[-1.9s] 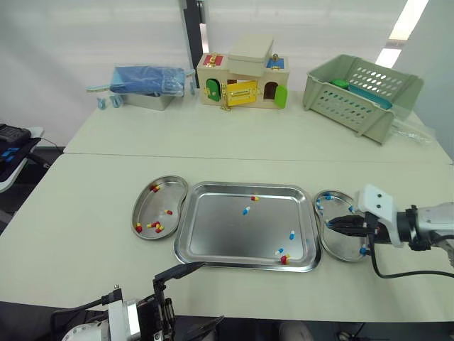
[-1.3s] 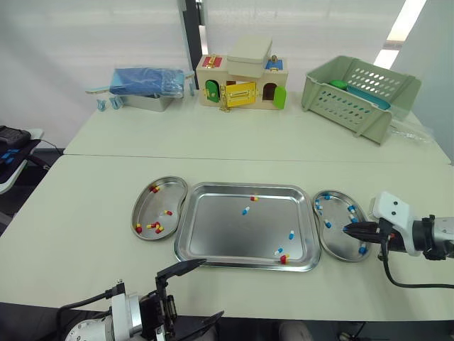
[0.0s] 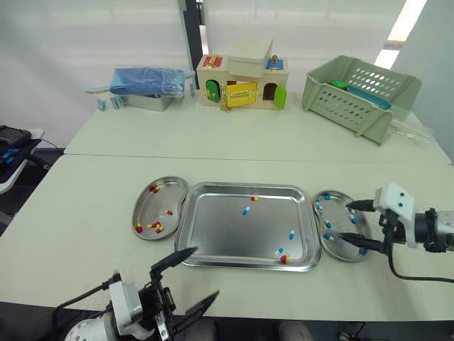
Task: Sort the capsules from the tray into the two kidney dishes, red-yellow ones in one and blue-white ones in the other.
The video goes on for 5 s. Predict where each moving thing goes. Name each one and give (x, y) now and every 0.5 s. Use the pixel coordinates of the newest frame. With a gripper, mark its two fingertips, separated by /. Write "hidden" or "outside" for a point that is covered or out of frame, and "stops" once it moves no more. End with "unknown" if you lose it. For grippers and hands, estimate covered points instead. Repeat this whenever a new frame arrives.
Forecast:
blue-white capsule: (328, 237) (326, 235) (324, 235) (323, 235) (323, 234) (323, 235) (323, 236) (322, 234) (320, 233) (322, 234) (328, 236)
blue-white capsule: (245, 210) (244, 210) (242, 211) (242, 211) (241, 211) (240, 211) (240, 212) (238, 211) (237, 211) (243, 208) (280, 212)
left gripper: (198, 247)/(220, 290) (95, 216)/(125, 238) (33, 215)/(67, 228) (37, 212)/(68, 229) (98, 230)/(123, 258) (136, 245)/(168, 272) (166, 257)/(204, 283) (165, 254)/(204, 278) (165, 251)/(204, 273) (168, 252)/(205, 276) (185, 257)/(216, 295)
right gripper: (345, 206)/(338, 234) (389, 210)/(376, 234) (394, 217)/(382, 239) (394, 218)/(381, 240) (345, 192)/(342, 222) (286, 197)/(288, 222) (238, 201)/(244, 222) (238, 204)/(242, 217) (238, 207)/(239, 213) (244, 205)/(245, 210) (284, 209)/(284, 215)

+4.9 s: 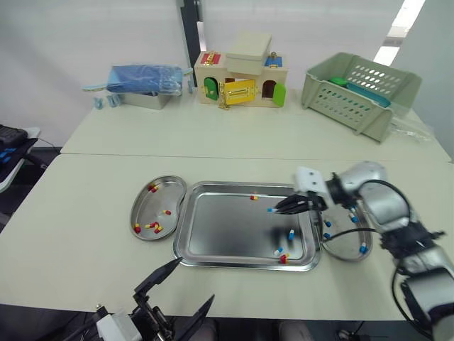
blue-white capsule: (272, 210) (316, 223) (341, 238) stops
left gripper: (183, 257)/(215, 294) (195, 256)/(218, 299) (199, 251)/(220, 296) (147, 212)/(176, 241) (63, 196)/(96, 215) (58, 196)/(89, 216) (61, 198)/(88, 219) (132, 190)/(145, 218) (202, 186)/(203, 217) (236, 191)/(233, 220) (248, 193)/(247, 218)
right gripper: (275, 207)/(275, 212) (323, 217)/(322, 225) (354, 220)/(350, 237) (388, 212)/(378, 235) (392, 211)/(382, 234) (394, 211)/(382, 234) (394, 212)/(382, 234) (368, 239)/(354, 268) (335, 263)/(317, 298) (322, 265)/(301, 300) (319, 266)/(297, 299)

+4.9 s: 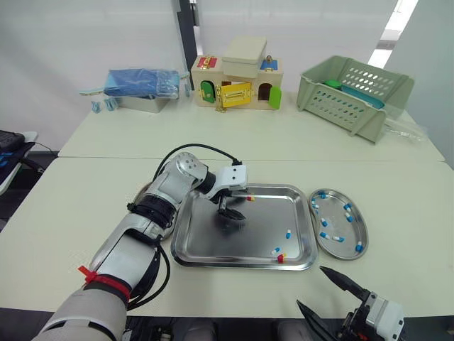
red-yellow capsule: (251, 199) (252, 201) (256, 210) (261, 222) (264, 232) (267, 240) (268, 241) (269, 237) (269, 238) (269, 238) (261, 233)
left gripper: (247, 192)/(246, 218) (251, 197)/(249, 217) (250, 199)/(249, 215) (251, 199)/(250, 217) (259, 204)/(261, 232) (262, 213)/(267, 242) (265, 220)/(269, 244) (267, 223)/(269, 245) (268, 228)/(269, 245) (269, 235)/(269, 241) (261, 231)/(261, 235)

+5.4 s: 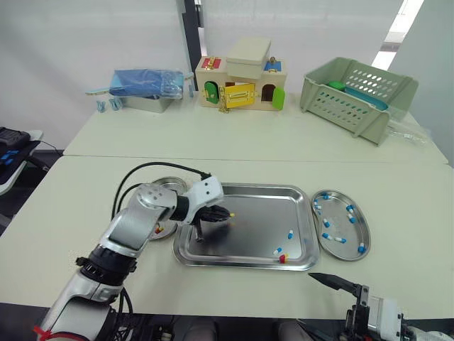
red-yellow capsule: (231, 215) (191, 209) (170, 205) stops
left gripper: (231, 213)/(231, 217) (191, 208)/(191, 212) (163, 200)/(169, 211) (141, 191)/(159, 212) (118, 193)/(138, 214) (116, 208)/(135, 232) (114, 223)/(133, 249) (149, 255)/(167, 294) (186, 274)/(204, 323) (197, 273)/(218, 322) (197, 270)/(222, 317)
right gripper: (308, 274)/(296, 320) (304, 271)/(296, 318) (302, 268)/(296, 316) (316, 260)/(308, 303) (347, 247)/(336, 281) (372, 234)/(359, 263) (397, 222)/(382, 245) (402, 207)/(391, 232) (334, 193)/(337, 226) (280, 206)/(289, 235) (267, 230)/(274, 248)

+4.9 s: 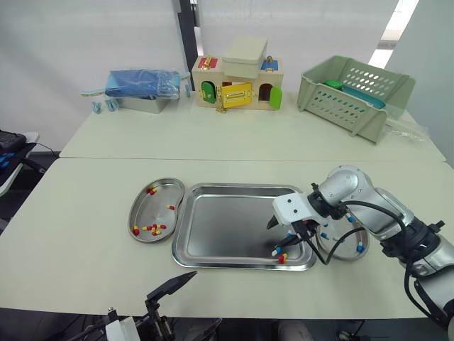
blue-white capsule: (276, 251) (276, 251) (276, 252) (273, 254) (270, 255) (269, 255) (267, 254) (275, 249) (318, 232) (339, 236) (348, 245)
left gripper: (198, 271)/(223, 318) (194, 269)/(218, 315) (191, 270)/(215, 314) (190, 272)/(215, 315) (190, 272)/(215, 316) (189, 270)/(214, 313) (189, 268)/(214, 310) (192, 267)/(216, 312) (210, 276)/(225, 333) (211, 267)/(228, 322) (212, 263)/(229, 315)
right gripper: (267, 229)/(274, 247) (267, 232)/(274, 250) (267, 234)/(275, 252) (268, 238)/(275, 253) (265, 241)/(273, 256) (264, 243)/(270, 256) (265, 247)/(269, 256) (274, 246)/(277, 252) (317, 229)/(319, 235) (338, 233)/(338, 239) (351, 233)/(350, 242)

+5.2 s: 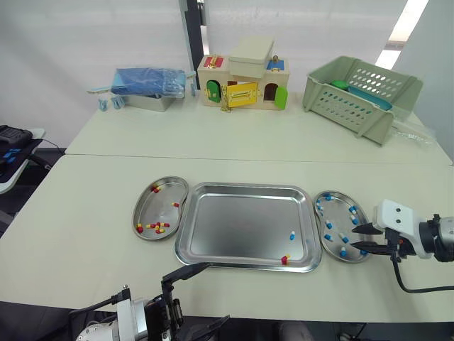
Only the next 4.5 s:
blue-white capsule: (343, 238) (353, 232) (360, 227) stops
left gripper: (213, 264)/(230, 315) (211, 259)/(229, 309) (121, 204)/(144, 231) (143, 197)/(159, 226) (165, 189)/(174, 221) (203, 196)/(203, 231) (270, 224)/(251, 255) (295, 231)/(270, 257) (294, 226)/(282, 255) (290, 220)/(294, 253)
right gripper: (351, 231)/(350, 244) (352, 217)/(347, 250) (392, 202)/(379, 227) (371, 224)/(359, 254) (350, 246)/(339, 282) (327, 267)/(317, 308) (322, 268)/(311, 308) (322, 267)/(309, 305) stops

